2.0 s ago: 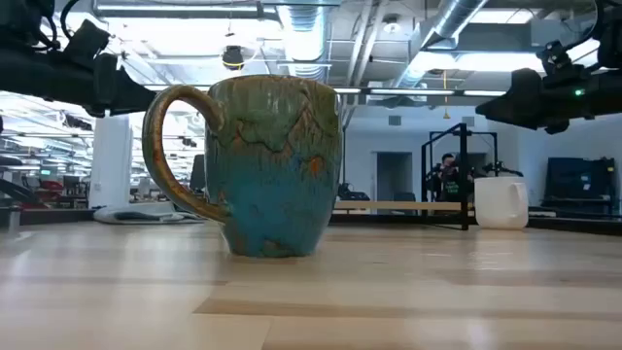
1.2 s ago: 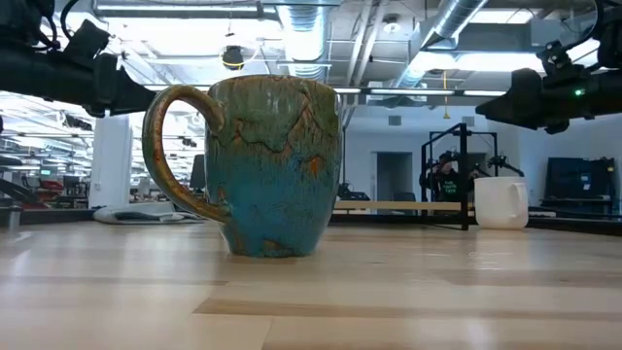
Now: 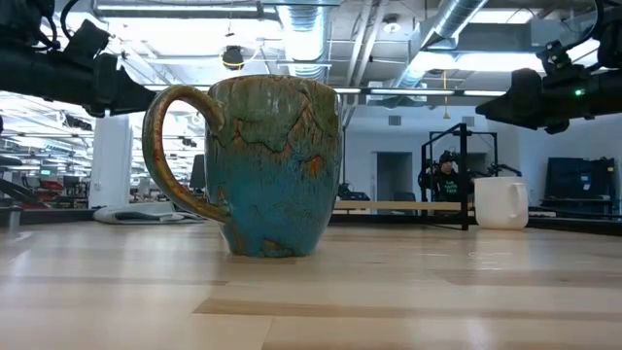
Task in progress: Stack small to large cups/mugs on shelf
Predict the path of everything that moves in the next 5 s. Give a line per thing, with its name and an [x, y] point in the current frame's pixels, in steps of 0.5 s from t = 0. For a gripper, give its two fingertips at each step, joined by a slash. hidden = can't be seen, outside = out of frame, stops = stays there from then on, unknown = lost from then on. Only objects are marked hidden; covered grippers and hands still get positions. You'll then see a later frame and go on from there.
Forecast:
robot's right gripper: [477, 111]/[487, 116] [477, 111]/[487, 116] [477, 111]/[487, 116] [477, 111]/[487, 116] [477, 111]/[487, 116] [477, 111]/[487, 116] [477, 111]/[487, 116] [479, 88]/[489, 96] [499, 28]/[509, 38] outside/[527, 3] outside/[499, 3]

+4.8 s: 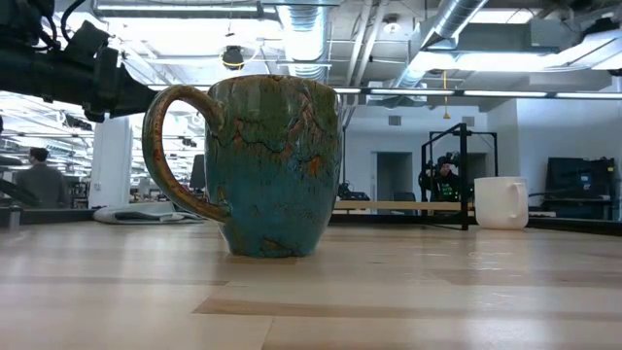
robot's right gripper: outside [494, 8]/[503, 11] [495, 47]/[505, 48] [504, 70]/[514, 70] [496, 101]/[505, 101] [510, 134]/[518, 133] [506, 158]/[516, 158] [512, 168]/[523, 166] [550, 181]/[561, 177] [523, 171]/[534, 169] [514, 171]/[527, 169]

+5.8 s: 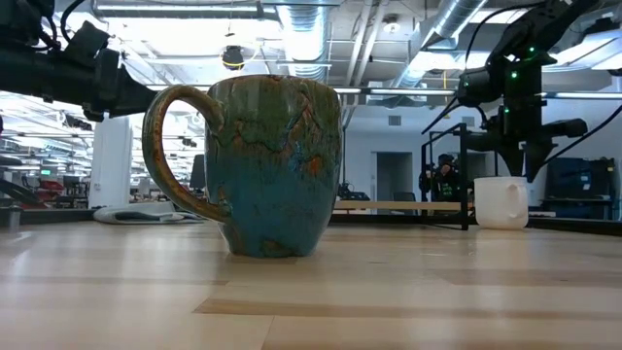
white mug: [502, 203] [502, 203] [501, 203] [502, 197] [506, 187] [509, 167] [501, 103] [440, 53] [373, 97] [364, 138] [373, 162]
robot's right gripper: [517, 184]/[529, 183] [516, 184]/[526, 183] [517, 191]/[527, 190] [515, 190]/[518, 190] [515, 190]/[515, 190] [514, 150]/[514, 150] [515, 92]/[515, 92] [453, 42]/[453, 42] [390, 95]/[390, 95] [385, 130]/[385, 130] [400, 154]/[400, 154]

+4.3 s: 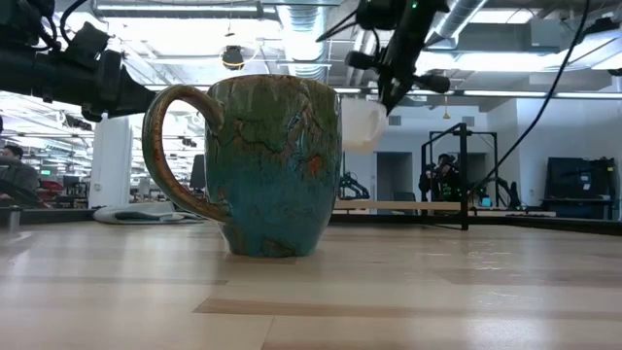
white mug: [361, 124] [370, 159] [377, 166] [383, 172] [388, 176] stops
robot's right gripper: [379, 119]/[379, 119] [389, 146]/[389, 146] [402, 157]/[402, 157] [402, 164]/[402, 164] [408, 164]/[408, 164] [405, 164]/[411, 164] [405, 163]/[412, 163] [405, 163]/[412, 163] [399, 136]/[406, 137] [388, 95]/[394, 96] [363, 30]/[365, 35]

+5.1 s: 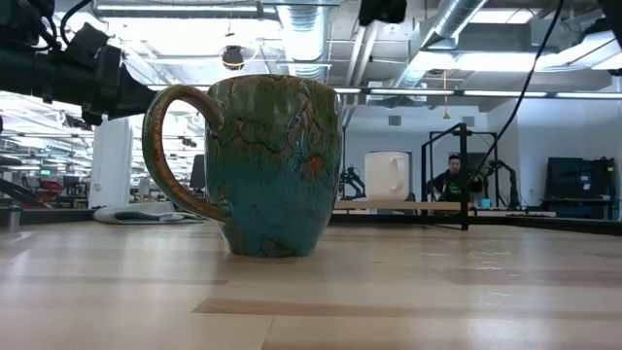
robot's right gripper: [364, 19]/[364, 25] outside [482, 37]/[476, 43] [573, 82]/[554, 91] [614, 72]/[559, 97] outside/[589, 112] outside outside outside outside outside

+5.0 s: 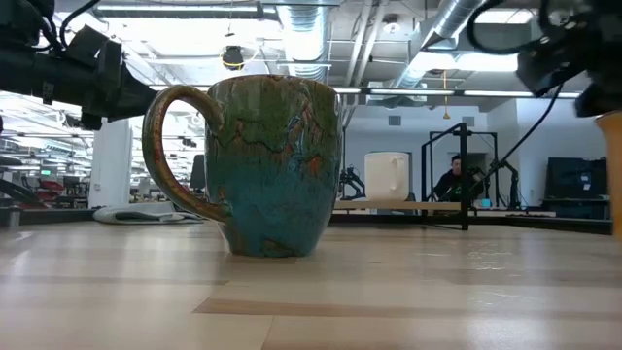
yellow-orange mug: [620, 175] [550, 138] [445, 92] [393, 101] [358, 123] [335, 138] [332, 139] [338, 155] stops
robot's right gripper: outside [541, 144]/[540, 145] [443, 84]/[443, 85] [372, 88]/[372, 89] [353, 120]/[353, 120] [341, 126]/[341, 126] [341, 126]/[341, 126] [335, 141]/[335, 141] stops

